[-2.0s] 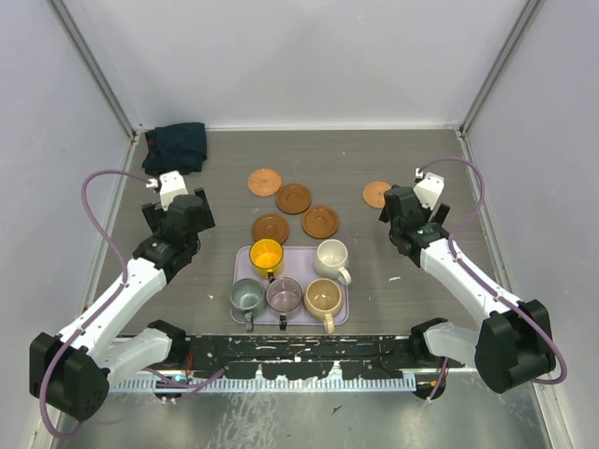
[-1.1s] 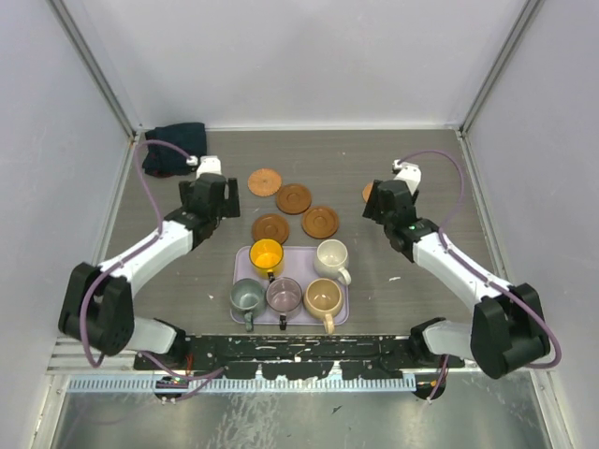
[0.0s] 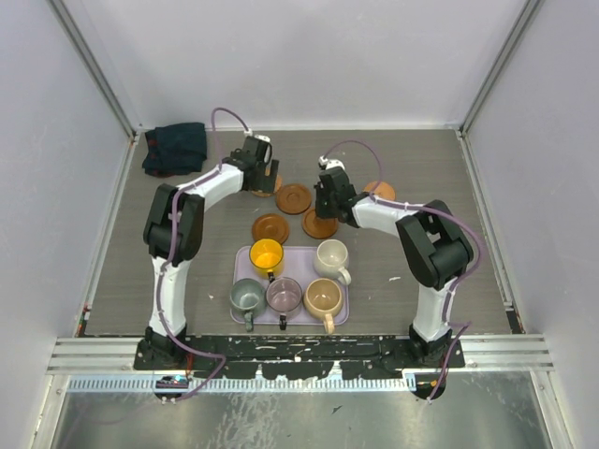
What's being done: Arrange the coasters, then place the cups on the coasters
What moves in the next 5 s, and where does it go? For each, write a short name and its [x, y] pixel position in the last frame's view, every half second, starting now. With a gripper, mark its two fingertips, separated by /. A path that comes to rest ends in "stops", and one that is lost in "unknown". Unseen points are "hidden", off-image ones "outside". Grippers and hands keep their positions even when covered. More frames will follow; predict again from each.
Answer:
light orange coaster: [265, 182] [263, 179] [251, 186] [243, 190] [232, 191] stops
brown wooden coaster: [320, 223] [320, 224] [326, 211] [331, 194] [332, 186] stops
brown wooden coaster: [271, 228] [271, 228] [271, 228] [271, 228] [271, 228] [271, 228] [271, 228] [271, 229] [267, 229] [257, 214] [269, 189]
robot's left gripper: [240, 183]/[268, 188] [235, 179]/[263, 185] [219, 188]/[248, 193] [212, 194]/[240, 199] [195, 195]/[224, 198] [195, 191]/[224, 194] [201, 191]/[232, 190] [200, 212]/[232, 211] [198, 217]/[230, 215] [197, 218]/[229, 216] [199, 222]/[231, 220]
robot's right gripper: [317, 211]/[317, 211] [313, 213]/[313, 213] [327, 201]/[327, 201] [338, 179]/[338, 179] [341, 176]/[341, 176] [344, 178]/[344, 178] [305, 180]/[305, 180] [280, 220]/[280, 220] [265, 229]/[265, 229] [253, 210]/[253, 210] [274, 184]/[274, 184]

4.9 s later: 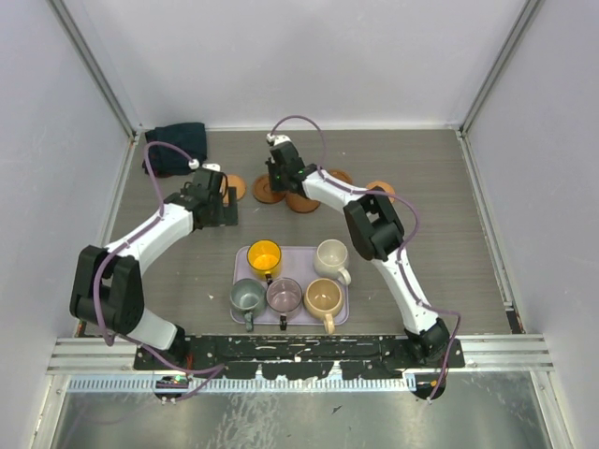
robot's right gripper: [273, 185]/[273, 185] [272, 185]/[272, 185] [264, 189]/[264, 189] [258, 194]/[258, 194] [262, 190]/[262, 190] [286, 170]/[286, 170] [323, 198]/[323, 198] [331, 208]/[331, 208] [316, 212]/[316, 212] [307, 206]/[307, 206] [318, 202]/[318, 202]

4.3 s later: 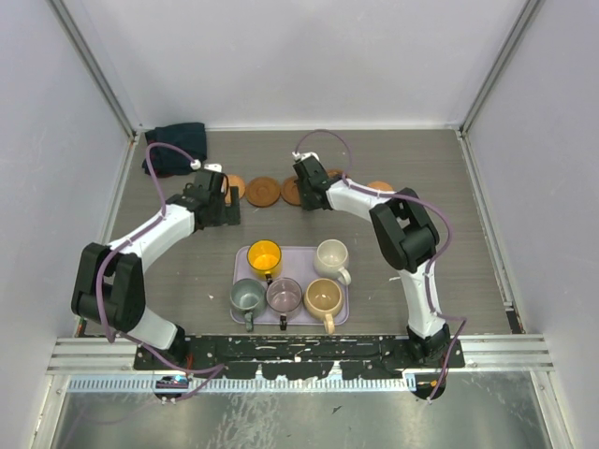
robot's left gripper: [203, 221]/[234, 219] [203, 222]/[234, 220] [208, 213]/[238, 212] [219, 203]/[248, 201] [224, 200]/[252, 199] [223, 199]/[251, 198] [219, 202]/[248, 201] [217, 203]/[245, 202] [212, 199]/[242, 197] [199, 193]/[229, 190] [201, 190]/[230, 188]
robot's right gripper: [308, 206]/[308, 206] [314, 208]/[314, 208] [330, 182]/[331, 182] [337, 175]/[337, 175] [334, 180]/[334, 180] [335, 185]/[335, 185] [339, 187]/[339, 187] [342, 191]/[342, 191] [341, 167]/[341, 167] [378, 188]/[379, 188] [381, 191]/[381, 191]

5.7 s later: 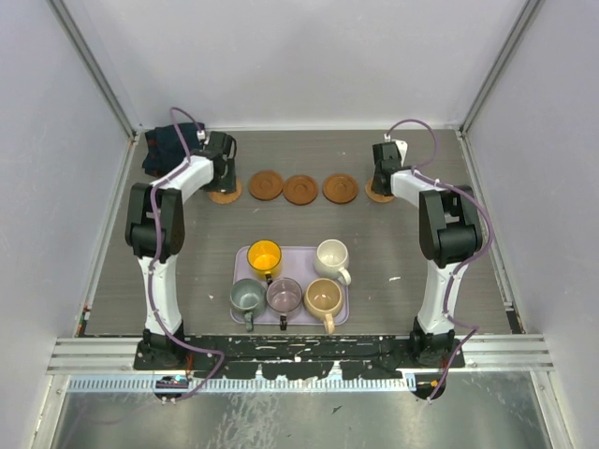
robot's left gripper: [194, 193]/[223, 192] [189, 195]/[218, 193] [188, 197]/[217, 194] [195, 189]/[224, 185] [205, 178]/[234, 175] [232, 178]/[261, 182] [231, 177]/[259, 183] [235, 179]/[263, 187] [229, 178]/[256, 187] [226, 180]/[253, 188] [230, 179]/[258, 187]
robot's right gripper: [384, 191]/[384, 191] [385, 190]/[385, 190] [385, 190]/[385, 190] [383, 183]/[383, 183] [378, 177]/[378, 177] [363, 192]/[363, 192] [359, 196]/[359, 196] [356, 196]/[356, 196] [355, 197]/[355, 197] stops

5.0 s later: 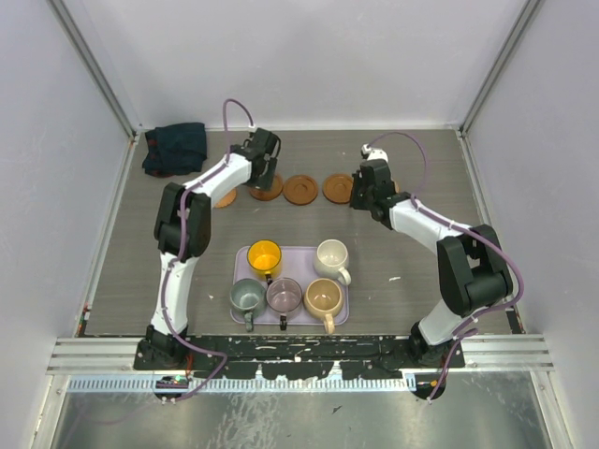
robot's left gripper: [230, 180]/[258, 187] [239, 172]/[253, 174] [248, 178]/[248, 178] [257, 177]/[258, 177] [264, 174]/[264, 174] [267, 179]/[267, 179] [266, 184]/[267, 184] [264, 188]/[265, 189] [261, 190]/[262, 190] stops
robot's right gripper: [352, 198]/[352, 198] [352, 200]/[352, 200] [356, 198]/[356, 198] [359, 202]/[359, 202] [360, 201]/[361, 201] [360, 193]/[360, 193] [360, 191]/[360, 191] [360, 189]/[360, 189] stops

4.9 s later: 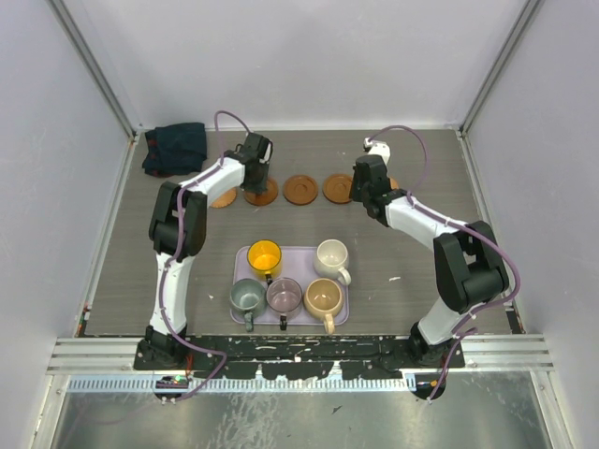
robot's left gripper: [258, 193]/[258, 193] [256, 194]/[256, 194] [254, 187]/[255, 187] [246, 170]/[249, 171] [253, 234]/[255, 234] [255, 234]/[257, 235] [253, 235]/[255, 235] [236, 221]/[239, 221] [217, 220]/[223, 219] [232, 225]/[233, 225] [233, 227]/[234, 227]
robot's right gripper: [356, 188]/[356, 188] [356, 188]/[356, 188] [355, 189]/[355, 189] [354, 192]/[354, 192] [352, 199]/[381, 201] [372, 186]/[405, 193] [359, 218]/[389, 219] [337, 265]/[360, 258] [334, 277]/[351, 271] [339, 271]/[357, 266] [337, 279]/[354, 274]

